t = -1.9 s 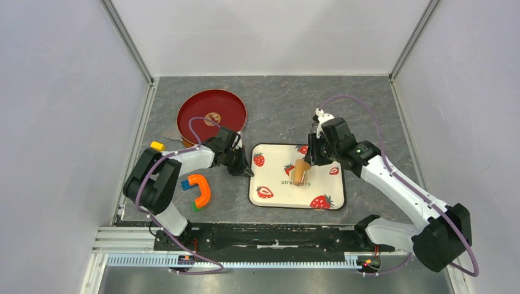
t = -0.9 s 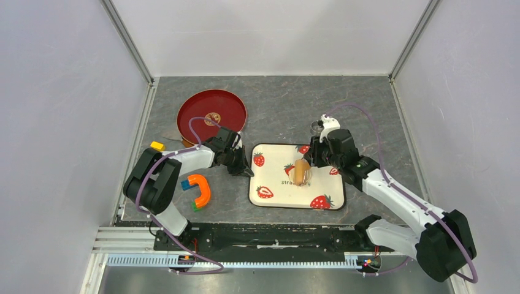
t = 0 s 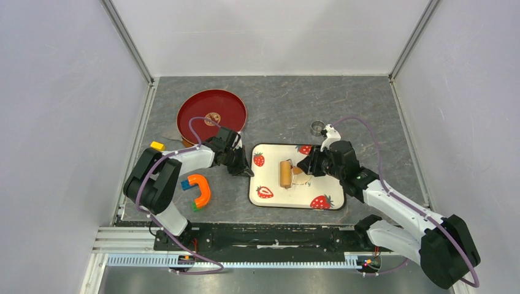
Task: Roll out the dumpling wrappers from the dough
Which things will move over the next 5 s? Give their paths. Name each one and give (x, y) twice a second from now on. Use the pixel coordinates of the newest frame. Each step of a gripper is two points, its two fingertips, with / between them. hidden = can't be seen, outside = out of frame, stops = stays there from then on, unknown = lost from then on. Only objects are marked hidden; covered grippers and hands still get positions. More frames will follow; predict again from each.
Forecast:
wooden dough roller: (296, 171) (293, 182) (298, 164) (300, 165) (302, 167) (301, 167) (299, 166) (297, 167) (295, 167) (292, 169) (290, 176)
robot's right gripper: (299, 165)/(305, 165) (296, 173)/(301, 173) (302, 154)/(307, 154) (307, 158)/(313, 157) (306, 157)/(312, 157) (304, 156)/(310, 156) (301, 156)/(307, 155) (296, 155)/(303, 154) (292, 156)/(299, 155) (290, 158)/(296, 157) (276, 167)/(282, 166)

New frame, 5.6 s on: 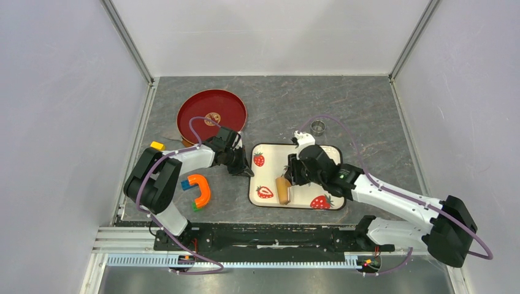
wooden dough roller: (288, 184) (298, 172) (296, 171) (290, 171) (287, 173) (319, 158) (350, 158) (361, 167) (363, 169) (365, 171) (366, 172)
robot's right gripper: (286, 174)/(292, 172) (299, 159)/(306, 158) (292, 159)/(298, 157) (288, 158)/(294, 156) (284, 165)/(289, 163) (316, 142)/(322, 142) (366, 146)/(372, 149) (368, 154)/(374, 157) (366, 154)/(388, 165) (372, 131)/(397, 141) (332, 134)/(349, 137)

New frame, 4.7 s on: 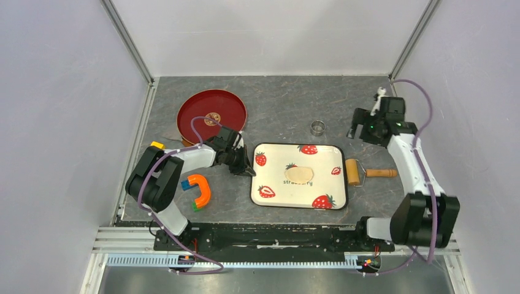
metal ring cutter: (318, 128) (318, 128) (318, 128) (317, 125) (315, 126) (303, 163) (298, 171) (300, 173) (301, 174) (301, 174) (294, 174)
robot's left gripper: (254, 175)/(254, 175) (254, 175)/(254, 175) (254, 175)/(254, 175) (254, 175)/(254, 175) (254, 175)/(254, 175) (254, 175)/(254, 175) (254, 175)/(254, 175) (254, 175)/(254, 175) (254, 175)/(254, 175) (254, 175)/(254, 175) (239, 176)/(246, 175)
robot's right gripper: (348, 135)/(371, 140) (323, 125)/(338, 128) (321, 126)/(327, 127) (325, 124)/(325, 124) (320, 124)/(321, 124) (309, 164)/(309, 164) (306, 167)/(306, 167) (307, 171)/(308, 171) (307, 171)/(307, 171) (306, 171)/(307, 171) (297, 166)/(312, 163)

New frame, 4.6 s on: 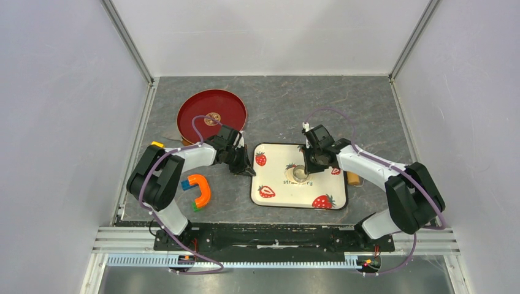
robot's left gripper: (254, 175)/(254, 175) (238, 176)/(245, 176) (261, 176)/(268, 175) (277, 174)/(282, 173) (285, 170)/(288, 169) stops
robot's right gripper: (306, 171)/(308, 171) (295, 164)/(310, 161) (303, 174)/(314, 175) (300, 173)/(307, 174) stops

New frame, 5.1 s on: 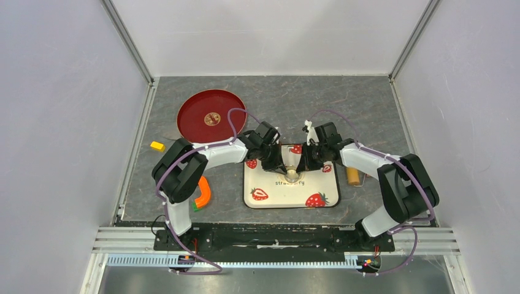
robot's left gripper: (285, 172)/(285, 172) (281, 171)/(285, 171) (280, 164)/(287, 163) (244, 167)/(252, 162) (234, 178)/(243, 174) (246, 182)/(249, 181) stops
robot's right gripper: (297, 171)/(298, 171) (295, 171)/(298, 171) (288, 163)/(302, 162) (301, 158)/(317, 158) (308, 176)/(322, 177) (305, 174)/(313, 175) (304, 173)/(309, 174) (302, 172)/(305, 172) (302, 172)/(303, 173) (304, 172)/(304, 172) (307, 171)/(308, 171)

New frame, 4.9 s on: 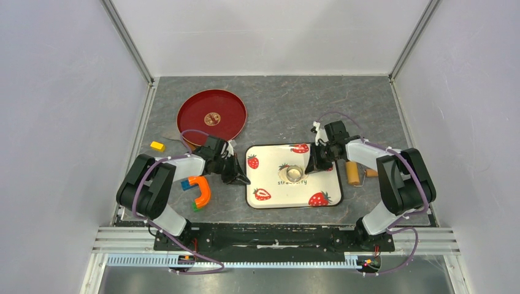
pale dough: (294, 174) (296, 173) (296, 171) (292, 171) (290, 172) (290, 173) (291, 175) (291, 176) (296, 176) (306, 176) (306, 176)
robot's right gripper: (307, 171)/(307, 171) (310, 167)/(311, 167) (309, 160)/(310, 160) (297, 155)/(297, 155) (282, 159)/(283, 159) (274, 164)/(275, 164) (278, 166)/(278, 165) (287, 168)/(288, 167) (305, 164)/(305, 164) (319, 150)/(320, 150) (322, 151)/(323, 151)

